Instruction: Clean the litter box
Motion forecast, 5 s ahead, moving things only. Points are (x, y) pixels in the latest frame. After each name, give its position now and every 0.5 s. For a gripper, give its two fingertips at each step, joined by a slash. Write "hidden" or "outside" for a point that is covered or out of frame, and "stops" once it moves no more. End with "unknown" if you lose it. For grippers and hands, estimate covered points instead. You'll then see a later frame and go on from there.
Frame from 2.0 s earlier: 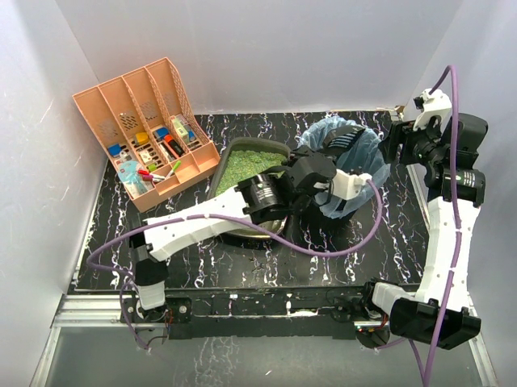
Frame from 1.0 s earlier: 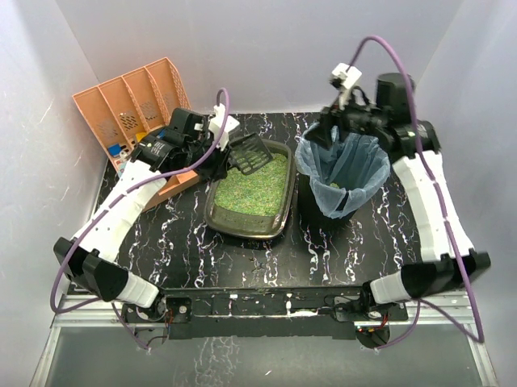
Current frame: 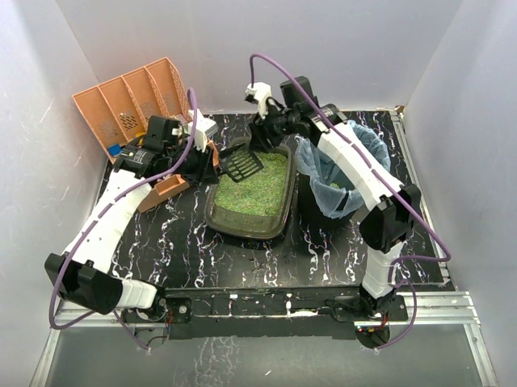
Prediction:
black slotted litter scoop: (238, 164) (238, 181) (246, 166) (248, 166) (249, 167) (246, 171) (246, 172) (246, 173) (250, 171) (253, 169) (254, 169)
robot's left gripper: (214, 177)/(218, 179) (222, 191)/(227, 191) (232, 176)/(237, 176) (235, 179)/(240, 178) (238, 183)/(242, 182) (236, 183)/(240, 182) (240, 181)/(244, 180) (235, 188)/(240, 187) (241, 186)/(245, 185) (244, 183)/(248, 182) (246, 188)/(249, 187)
robot's right gripper: (250, 147)/(257, 136) (289, 119)/(301, 105) (299, 129)/(311, 116) (299, 132)/(311, 118) (299, 137)/(310, 123) (299, 139)/(311, 125) (299, 141)/(312, 128) (299, 144)/(312, 130) stops

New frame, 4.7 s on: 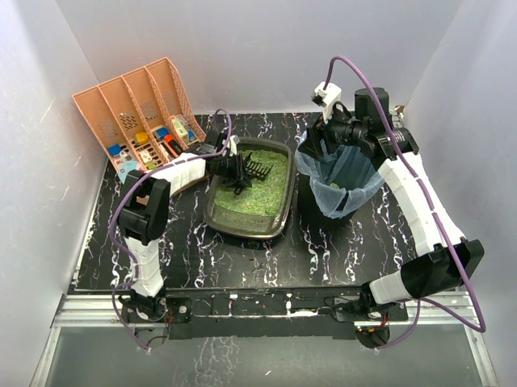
black slotted litter scoop: (255, 168) (253, 169) (249, 177) (244, 176) (242, 170) (244, 170) (244, 168) (243, 153) (242, 132) (260, 119) (293, 118)
green litter clump: hidden (258, 164) (254, 169) (248, 167) (245, 162) (246, 162) (247, 160) (246, 145) (246, 125) (264, 113) (302, 117)
robot's left gripper: (246, 187)/(250, 185) (243, 188)/(247, 187) (238, 188)/(241, 188) (236, 192)/(239, 192) (229, 186)/(232, 185) (230, 184)/(233, 183) (229, 180)/(231, 179) (228, 177)/(230, 176) (225, 153)/(228, 152) (237, 135)/(240, 134) (276, 135)/(280, 135)
robot's right gripper: (299, 147)/(311, 134) (299, 147)/(311, 133) (298, 147)/(311, 133) (298, 148)/(311, 133) (298, 146)/(311, 132) (299, 146)/(312, 132) (305, 143)/(319, 128) (308, 144)/(322, 130) (313, 141)/(328, 127) (328, 144)/(346, 132) (353, 149)/(373, 140)

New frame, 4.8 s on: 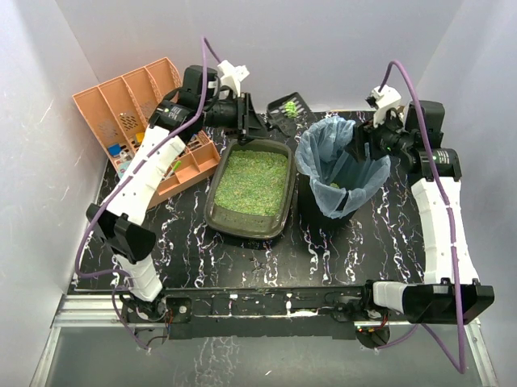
black slotted litter scoop: (285, 114) (309, 126) (330, 137) (332, 138) (333, 132) (327, 121) (294, 108) (246, 122) (251, 166) (257, 172) (261, 171)
green litter clump: (291, 109) (326, 135) (356, 157) hidden hidden hidden hidden hidden hidden hidden hidden
robot's left gripper: (265, 135)/(269, 135) (292, 145)/(296, 146) (306, 153)/(310, 157) (308, 159)/(311, 164) (304, 147)/(307, 151) (301, 147)/(304, 151) (279, 137)/(282, 139) (230, 146)/(233, 146) (238, 178)/(241, 177) (247, 181)/(249, 179) (253, 179)/(255, 176)
robot's right gripper: (346, 147)/(366, 137) (364, 146)/(385, 139) (369, 144)/(391, 139) (375, 142)/(398, 138) (374, 142)/(397, 138) (373, 142)/(395, 138) (369, 142)/(391, 138) (366, 142)/(387, 138) stops

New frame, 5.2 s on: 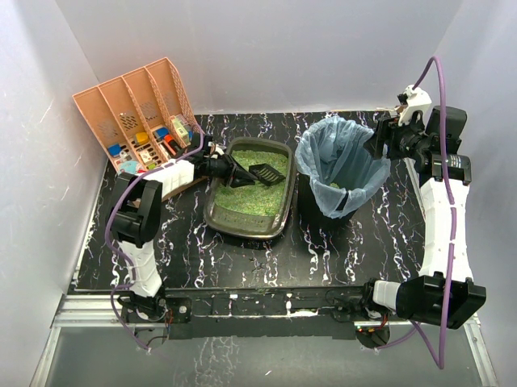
black slotted litter scoop: (263, 174) (266, 170) (268, 167) (264, 181) (267, 173) (272, 165) (274, 161) (275, 160) (275, 163) (272, 171) (275, 164)
robot's left gripper: (256, 183)/(257, 180) (259, 178)/(260, 175) (262, 176)/(264, 173) (257, 189)/(259, 186) (262, 183)/(263, 181) (270, 175)/(272, 173) (271, 175)/(272, 173) (270, 178)/(271, 176) (270, 180)/(271, 178) (269, 186)/(271, 184) (272, 177)/(274, 175)

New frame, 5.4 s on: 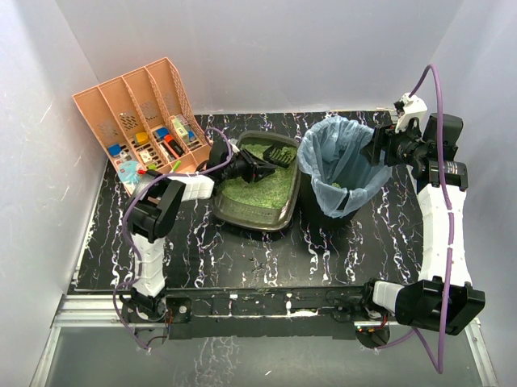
black slotted litter scoop: (276, 157) (277, 157) (274, 163) (272, 168) (265, 161) (263, 156) (259, 155) (260, 134) (272, 108) (297, 118) (320, 130)
green litter clump: (287, 151) (287, 150) (284, 156) (281, 163) (273, 158) (269, 155) (266, 155) (267, 134) (279, 108) (302, 121) (321, 135)
robot's left gripper: (276, 170)/(277, 168) (275, 175)/(276, 173) (273, 181)/(274, 179) (267, 184)/(268, 182) (257, 181)/(258, 179) (255, 178)/(256, 176) (243, 178)/(244, 176) (240, 154)/(242, 153) (254, 130)/(256, 129) (292, 140)/(295, 139) (311, 150)/(314, 151)
robot's right gripper: (362, 149)/(383, 145) (362, 150)/(382, 145) (362, 150)/(382, 145) (361, 150)/(381, 146) (361, 150)/(381, 146) (360, 151)/(380, 147) (360, 149)/(380, 144) (360, 151)/(380, 146) (360, 152)/(380, 147) (366, 152)/(387, 147) (376, 157)/(401, 152)

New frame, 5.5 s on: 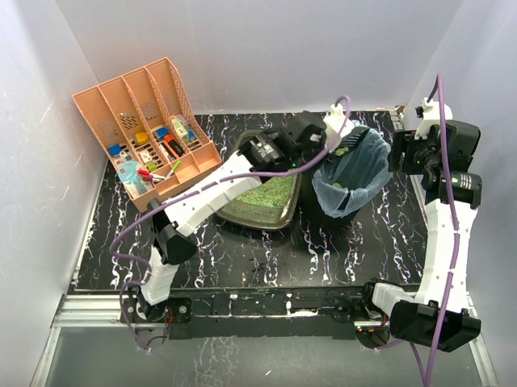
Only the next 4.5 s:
black slotted litter scoop: (343, 144) (347, 144) (348, 138) (333, 124) (278, 95) (249, 109) (240, 140) (251, 164) hidden hidden
robot's left gripper: (318, 162)/(321, 165) (323, 159)/(325, 163) (319, 153)/(321, 157) (305, 146)/(307, 150) (258, 119)/(261, 121) (225, 128)/(229, 129) (232, 171)/(234, 171) (231, 177)/(233, 180) (227, 181)/(227, 184) (228, 193)/(227, 196)
robot's right gripper: (390, 156)/(417, 155) (393, 156)/(419, 156) (388, 156)/(414, 156) (379, 146)/(403, 143) (372, 142)/(394, 137) (354, 137)/(376, 129) (355, 138)/(377, 129) (356, 145)/(379, 136) stops

